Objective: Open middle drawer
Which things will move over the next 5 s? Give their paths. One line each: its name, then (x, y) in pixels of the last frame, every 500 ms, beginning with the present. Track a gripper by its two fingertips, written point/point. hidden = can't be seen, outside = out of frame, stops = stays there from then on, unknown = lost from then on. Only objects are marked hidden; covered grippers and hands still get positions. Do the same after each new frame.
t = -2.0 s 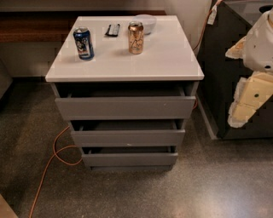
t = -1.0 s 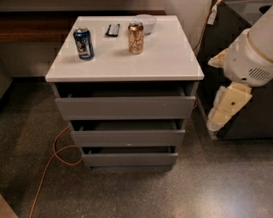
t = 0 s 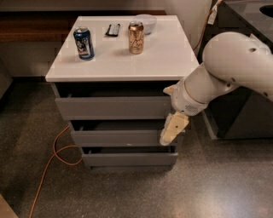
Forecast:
robot gripper: (164, 91)/(164, 143) (148, 101)/(148, 151) (141, 104)/(143, 153) (139, 110)/(142, 156) (136, 120)/(139, 162) (134, 124)/(138, 165) (135, 127)/(141, 166) (137, 126)/(142, 162) (141, 123)/(145, 158) (141, 123)/(144, 153) (142, 128)/(142, 142)

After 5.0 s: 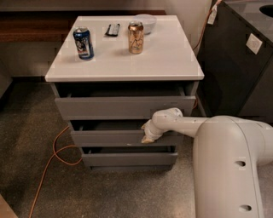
grey drawer: (128, 131) (128, 132) (128, 135) (128, 137) (128, 140) stops
robot gripper: (142, 128)/(142, 142) (142, 130)/(143, 141) (142, 134)/(143, 145) (141, 136)/(142, 146) (139, 142)/(139, 151) (139, 143)/(139, 151) (139, 143)/(139, 152) (139, 144)/(139, 152) (139, 144)/(139, 152) (139, 145)/(139, 153) (139, 145)/(140, 155)

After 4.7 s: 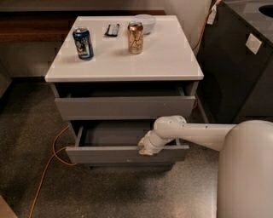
robot gripper: (139, 145)/(139, 153) (138, 145)/(140, 156) (138, 145)/(140, 159) (138, 144)/(141, 167) (137, 141)/(144, 185) (138, 148)/(140, 173) (139, 152)/(140, 155) (140, 144)/(141, 147) (140, 142)/(141, 145) (141, 139)/(142, 142) (140, 136)/(141, 138)

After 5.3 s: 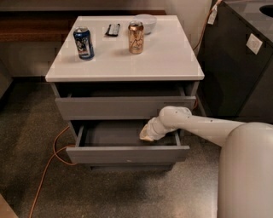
grey drawer: (128, 141) (128, 141) (128, 141) (128, 141) (128, 143) (128, 145) (128, 146) (128, 149) (128, 151) (128, 153) (128, 155)
robot gripper: (140, 136)/(141, 138) (139, 138)/(140, 140) (139, 140)/(139, 143) (139, 141)/(140, 144) (137, 144)/(138, 147) (135, 148)/(136, 151) (134, 151)/(135, 154) (132, 156)/(134, 158) (131, 160)/(133, 163) (129, 164)/(130, 167) (128, 166)/(129, 169)

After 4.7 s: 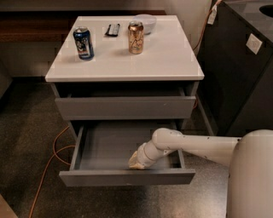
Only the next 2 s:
robot gripper: (129, 164)/(130, 167) (128, 167)/(129, 170) (127, 168)/(128, 171) (126, 165)/(127, 168) (125, 155)/(127, 159)

